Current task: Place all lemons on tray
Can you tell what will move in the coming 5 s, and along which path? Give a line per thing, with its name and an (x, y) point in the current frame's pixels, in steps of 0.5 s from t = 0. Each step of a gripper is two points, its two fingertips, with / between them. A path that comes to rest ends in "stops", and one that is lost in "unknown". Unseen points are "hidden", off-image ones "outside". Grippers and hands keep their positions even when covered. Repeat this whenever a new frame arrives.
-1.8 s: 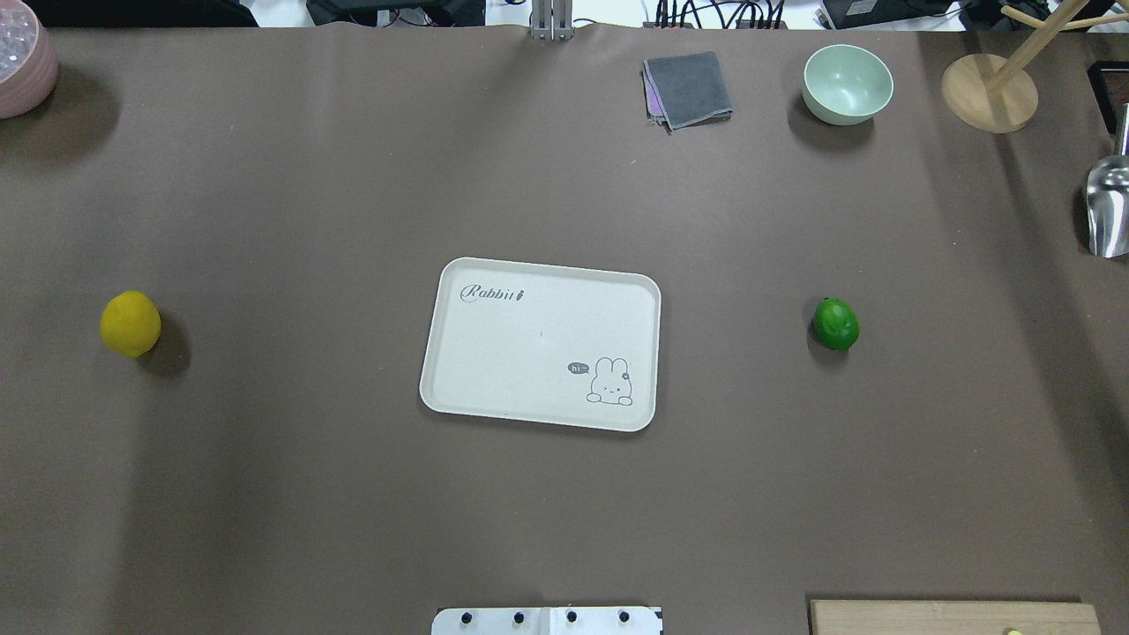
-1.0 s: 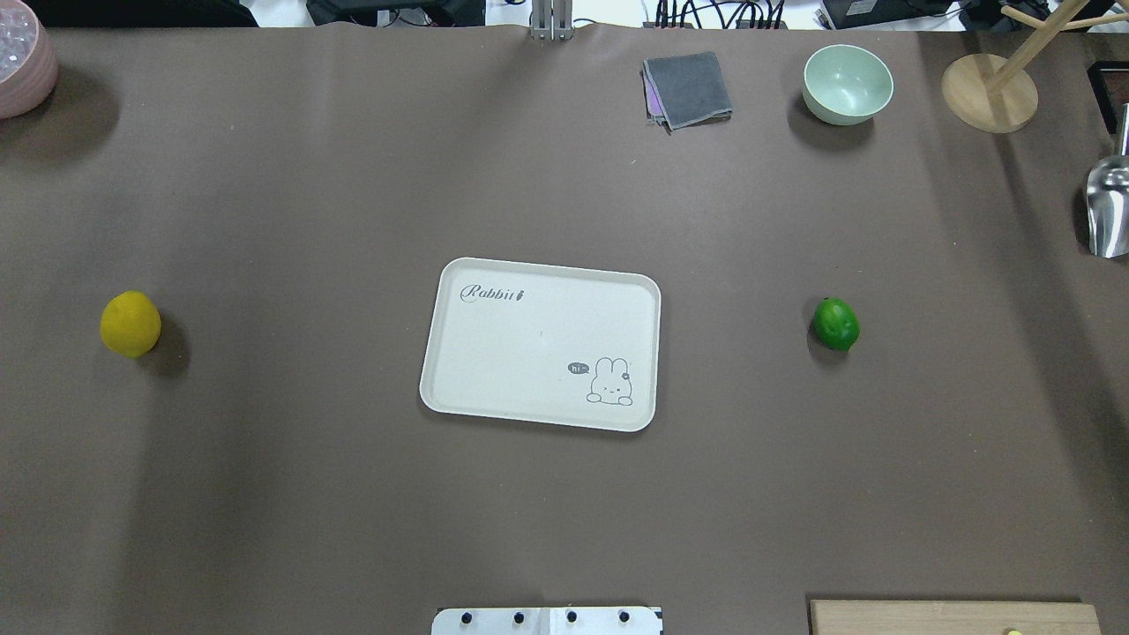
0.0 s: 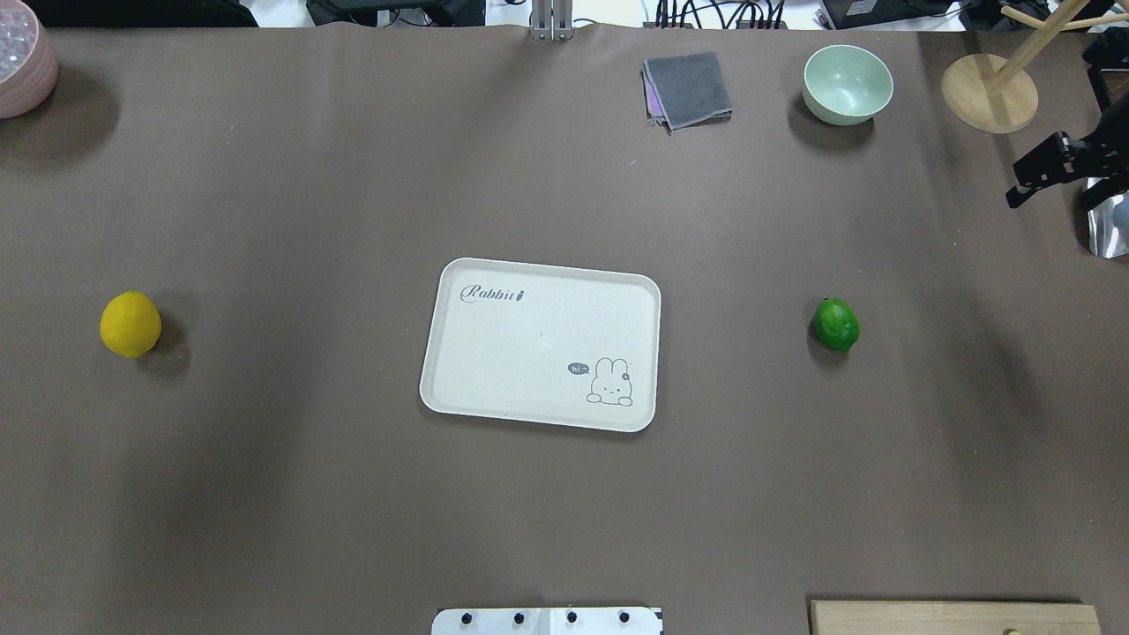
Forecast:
yellow lemon: (131, 325) (131, 325) (131, 325) (131, 325) (131, 325) (131, 325) (137, 326) (152, 313) (202, 259) (269, 224) (374, 261)
green lemon: (836, 323) (836, 323) (836, 323) (828, 319) (811, 311) (794, 302) (722, 286) (650, 291) (625, 303) stops
robot's left gripper: outside outside (66, 258)/(140, 252) (70, 271)/(141, 266) (71, 302)/(138, 292) (92, 331)/(157, 320) (118, 335)/(161, 328) (134, 329)/(178, 321) (182, 261)/(231, 255) (250, 234)/(301, 225) (354, 272)/(404, 260)
robot's right gripper: (1013, 203)/(1081, 205) (887, 232)/(953, 233) (818, 273)/(882, 269) (806, 310)/(866, 304) (813, 330)/(864, 323) (801, 325)/(834, 321) (697, 292)/(728, 282) (630, 304)/(657, 288) (621, 310)/(655, 288) (683, 245)/(731, 223) (805, 242)/(845, 216)

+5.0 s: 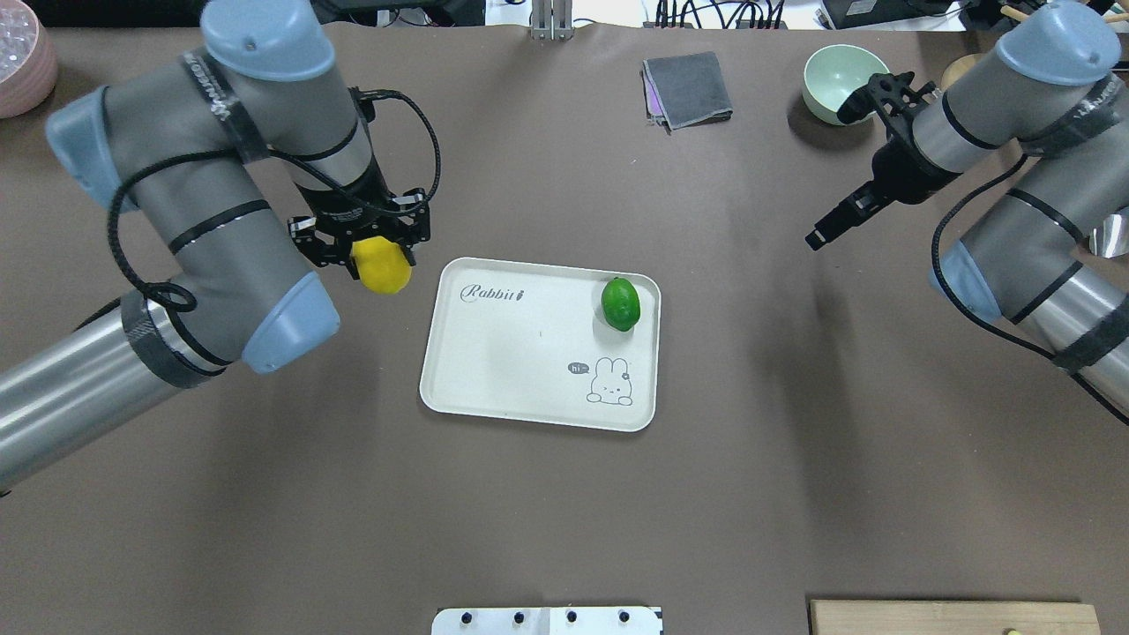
yellow lemon: (381, 263) (455, 289) (490, 304) stops
robot's left gripper: (362, 274)/(411, 262) (448, 304)/(494, 290) (469, 311)/(512, 298) (463, 317)/(515, 302) (440, 294)/(506, 281) (323, 242)/(393, 235) (151, 219)/(223, 220) outside/(59, 209) outside outside outside
robot's right gripper: (813, 245)/(852, 219) (926, 267)/(962, 242) (1023, 239)/(1079, 227) outside outside outside outside outside outside stops

